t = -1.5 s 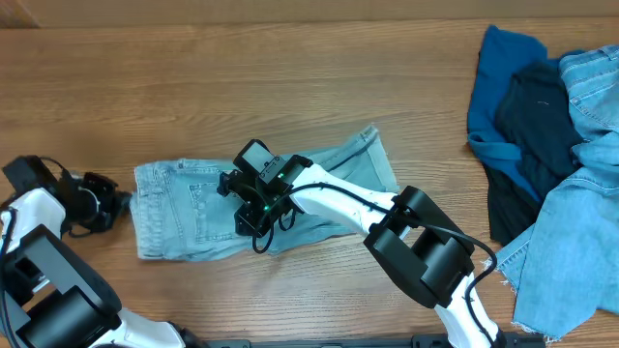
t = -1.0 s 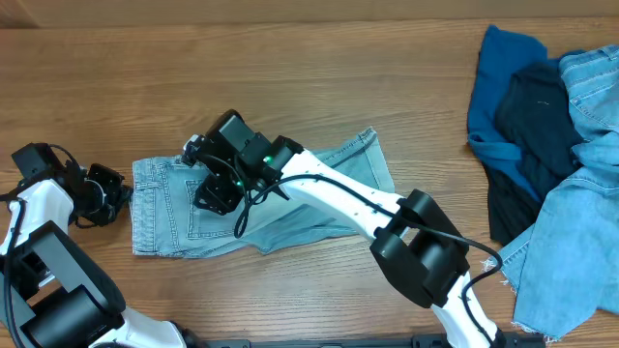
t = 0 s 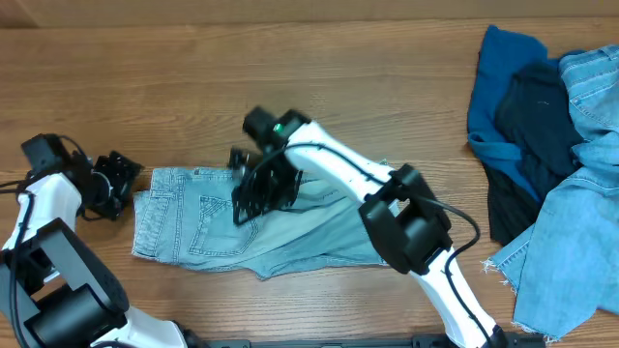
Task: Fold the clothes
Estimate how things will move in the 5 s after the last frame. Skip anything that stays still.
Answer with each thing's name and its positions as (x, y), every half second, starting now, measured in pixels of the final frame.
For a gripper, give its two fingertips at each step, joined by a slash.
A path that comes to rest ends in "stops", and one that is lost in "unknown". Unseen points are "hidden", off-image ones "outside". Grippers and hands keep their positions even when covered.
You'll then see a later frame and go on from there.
light blue denim shorts: (263, 220) (264, 220) (265, 220) (266, 221) (270, 225) (267, 230) (267, 232) stops
robot's left gripper: (129, 198)/(144, 167) (146, 192)/(166, 162) (156, 193)/(180, 164) (143, 185)/(174, 160) (190, 201)/(190, 200) (148, 247)/(151, 244) (146, 256)/(156, 247) stops
robot's right gripper: (238, 226)/(260, 215) (279, 154)/(309, 138) (342, 120)/(380, 115) (396, 144)/(434, 144) (398, 144)/(433, 144) (399, 144)/(434, 143) (375, 202)/(406, 202) (362, 228)/(393, 224) (390, 245)/(390, 245) (393, 263)/(404, 261) (385, 205)/(409, 202)

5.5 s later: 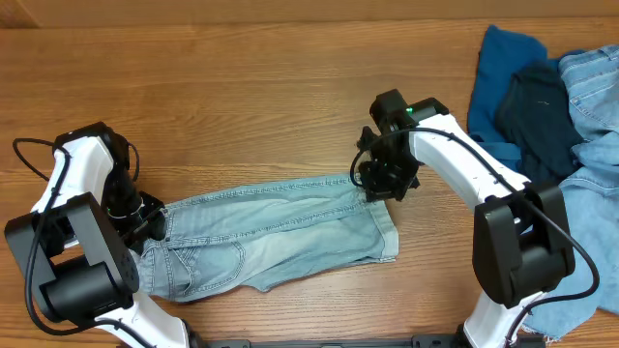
light blue denim shorts: (267, 235) (267, 234) (266, 234) (264, 235) (251, 229) (254, 220) (259, 216) (259, 216) (260, 214) (264, 209) (280, 196)
robot's left gripper: (144, 255)/(157, 244) (141, 258)/(160, 241) (143, 241)/(155, 229) (127, 266)/(149, 241) (117, 268)/(140, 235) (137, 179)/(166, 156) (122, 141)/(160, 122) (167, 191)/(175, 187) (169, 200)/(179, 194) (166, 203)/(182, 194) (182, 204)/(200, 193)
robot's right gripper: (370, 202)/(371, 202) (380, 174)/(392, 175) (388, 205)/(404, 204) (387, 210)/(403, 209) (386, 209)/(403, 208) (375, 196)/(391, 196) (383, 189)/(399, 191) (299, 213)/(312, 204) (299, 193)/(314, 189) (341, 221)/(364, 219) (373, 181)/(395, 185)

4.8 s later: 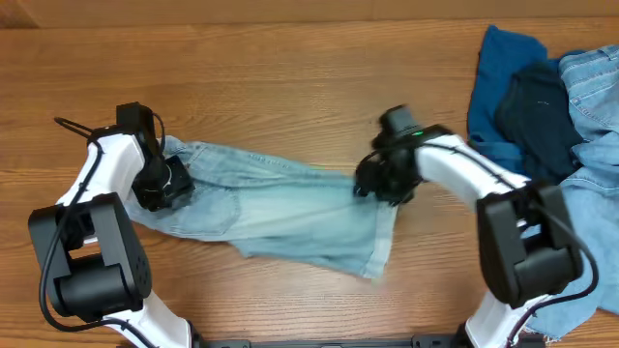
light blue denim shorts: (266, 206) (302, 181) (302, 180) (302, 179) (295, 176) (263, 169) (230, 162) (211, 151) (245, 154) (263, 157) (267, 152)
robot's left gripper: (169, 204)/(188, 194) (199, 190)/(221, 172) (215, 153)/(232, 136) (178, 147)/(207, 133) (171, 147)/(201, 139) (215, 153)/(217, 152) (132, 135)/(134, 133) (104, 114)/(107, 112) (220, 102)/(223, 103) (253, 123)/(255, 124) (235, 98)/(237, 97)
robot's right gripper: (356, 196)/(379, 200) (382, 162)/(408, 163) (385, 161)/(414, 161) (396, 172)/(439, 179) (402, 175)/(443, 185) (402, 177)/(443, 188) (402, 176)/(442, 187) (401, 176)/(441, 187) (388, 181)/(428, 189) stops

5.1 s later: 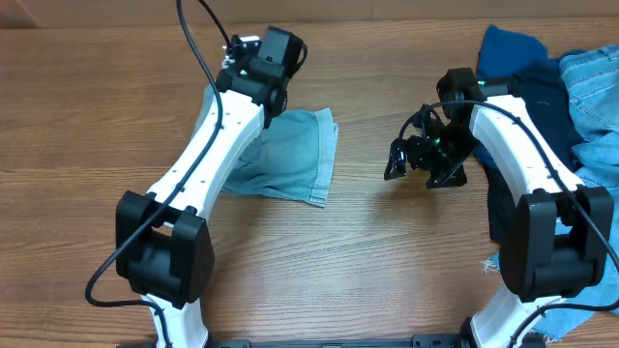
light blue denim shorts: (268, 150) (280, 151) (278, 150) (278, 150) (278, 151) (307, 134) (306, 140) (302, 144) stops
robot's left gripper: (243, 96)/(246, 96) (316, 110)/(351, 111) (222, 96)/(248, 89) (181, 119)/(209, 110) (180, 119)/(208, 111) (180, 121)/(208, 112) (177, 127)/(211, 117) (177, 128)/(211, 117) (184, 128)/(216, 118) (264, 163)/(264, 163) (254, 207)/(254, 207)
robot's right gripper: (386, 179)/(426, 186) (386, 179)/(426, 186) (362, 180)/(398, 181) (289, 167)/(326, 163) (305, 164)/(306, 164) (344, 133)/(345, 132) (363, 157)/(385, 152) (336, 171)/(362, 168) (351, 173)/(353, 173) stops

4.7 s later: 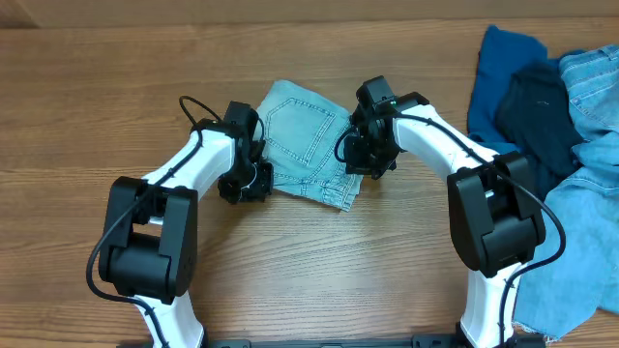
light blue denim shorts: (301, 145) (300, 147) (299, 150) (299, 152) (300, 154) (300, 154) (224, 167) (148, 181) (123, 195) (120, 194) (113, 191)
robot's left gripper: (262, 201)/(262, 201) (252, 148)/(252, 148) (249, 167)/(249, 167) (234, 164)/(234, 164) (204, 125)/(239, 121) (255, 143)/(281, 144) (259, 157)/(260, 156) (86, 208)/(86, 206) (91, 245)/(102, 200) (190, 172)/(190, 172) (190, 177)/(190, 177)
robot's right gripper: (352, 174)/(354, 174) (352, 174)/(354, 175) (353, 176)/(355, 176) (352, 177)/(354, 177) (349, 173)/(374, 171) (350, 173)/(374, 171) (348, 175)/(373, 173) (355, 175)/(381, 173) stops

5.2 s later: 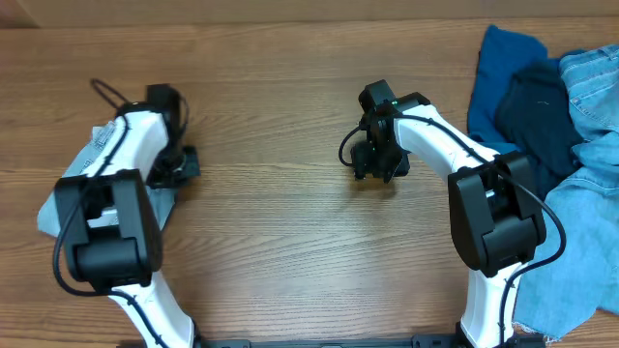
light blue denim shorts: (111, 191) (95, 193) (79, 195) (70, 195) stops
robot's left gripper: (179, 187)/(179, 187) (125, 181)/(125, 181) (123, 164)/(128, 160) (130, 105)/(151, 96) (209, 98)/(260, 102) (207, 143)/(255, 146) (157, 192)/(217, 193) stops
robot's right gripper: (358, 178)/(383, 176) (358, 179)/(384, 177) (358, 180)/(384, 178) (350, 179)/(390, 176) (358, 142)/(398, 144) (405, 121)/(454, 128) (429, 199)/(478, 201) (429, 201)/(478, 204) (466, 240)/(518, 238) (439, 196)/(488, 193) (438, 197)/(487, 193)

